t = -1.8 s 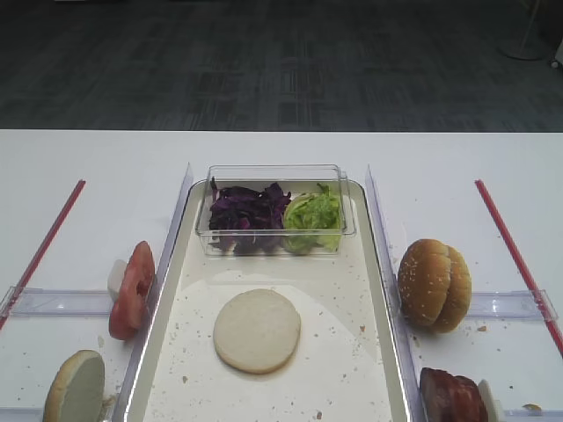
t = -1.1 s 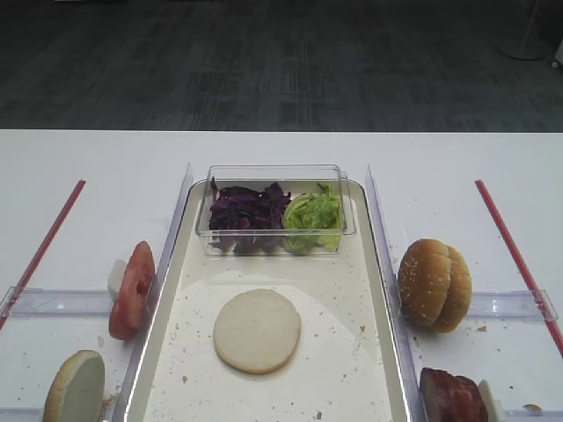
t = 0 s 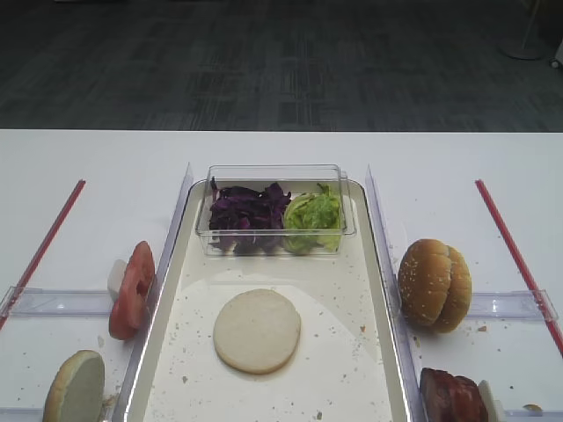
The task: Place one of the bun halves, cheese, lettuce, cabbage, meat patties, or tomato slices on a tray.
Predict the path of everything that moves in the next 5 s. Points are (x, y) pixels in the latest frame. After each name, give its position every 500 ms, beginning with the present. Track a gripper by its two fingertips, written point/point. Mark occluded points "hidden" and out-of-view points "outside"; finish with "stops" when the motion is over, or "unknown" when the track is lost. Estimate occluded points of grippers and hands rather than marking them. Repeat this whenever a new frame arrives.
robot's right gripper: outside outside (561, 167)/outside (510, 174)/(551, 169) (485, 184)/(522, 180) (483, 182)/(520, 178) (469, 176)/(505, 173) (405, 160)/(438, 155) (337, 174)/(368, 167) (299, 197)/(329, 188) (297, 210)/(327, 201)

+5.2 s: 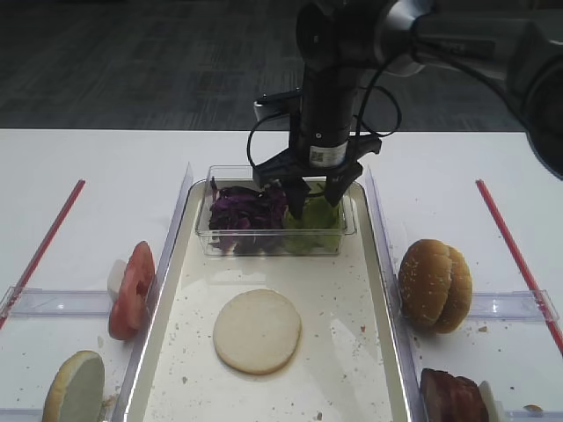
green lettuce leaf: (318, 213) (318, 214) (318, 215) (318, 216) (318, 218) (317, 215) (314, 206) (310, 191) (306, 176) (304, 165) (304, 168)
robot's right gripper: (296, 214)/(326, 205) (295, 222)/(324, 212) (296, 222)/(325, 212) (295, 229)/(323, 219) (301, 228)/(322, 220) (308, 227)/(316, 223) (303, 204)/(306, 202) (299, 194)/(303, 192) (297, 166)/(301, 165) (295, 150)/(299, 150) (291, 152)/(295, 151)

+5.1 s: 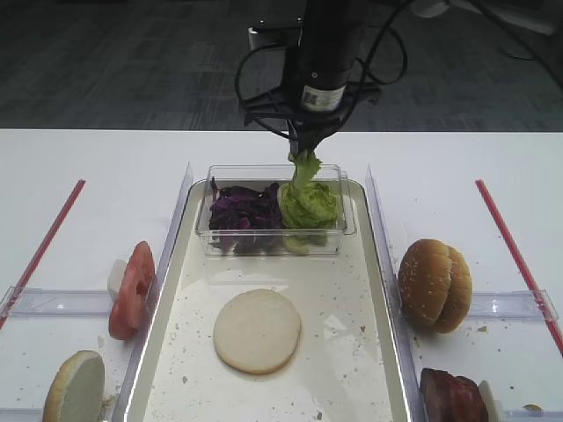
green lettuce leaf: (304, 169) (289, 206) (274, 244) (268, 274) (263, 304) (260, 315) (258, 321) (258, 326) (260, 331) (257, 331) (255, 331)
robot's right gripper: (295, 157)/(299, 156) (268, 183)/(272, 182) (256, 229)/(260, 227) (236, 296)/(241, 293) (239, 297)/(243, 294) (236, 308)/(240, 305) (246, 307)/(250, 304) (242, 311)/(246, 309) (245, 318)/(249, 316) (233, 321)/(257, 307) (226, 321)/(270, 293)

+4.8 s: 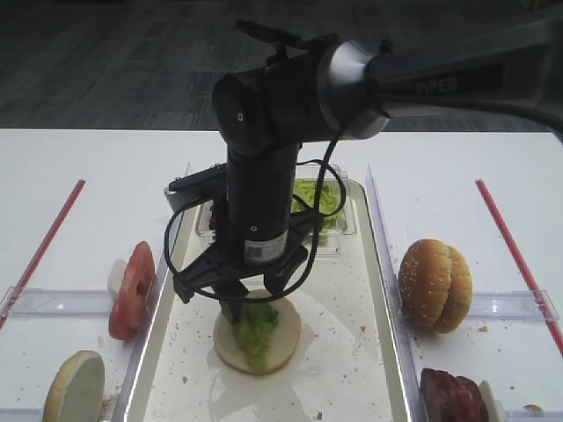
robot's right gripper: (230, 318)/(264, 298) (224, 322)/(273, 291) (233, 326)/(282, 293) (227, 288)/(276, 256) (222, 275)/(271, 243) (276, 235)/(324, 214) (330, 205)/(378, 193) (395, 184)/(445, 176) (439, 176)/(490, 170) (477, 172)/(529, 167) (485, 162)/(538, 155)

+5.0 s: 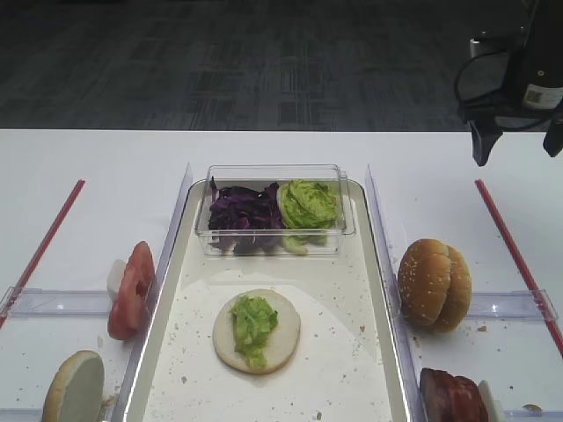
robot's right gripper: (486, 159)/(540, 152) (512, 161)/outside (556, 183)/outside outside outside outside outside outside stops

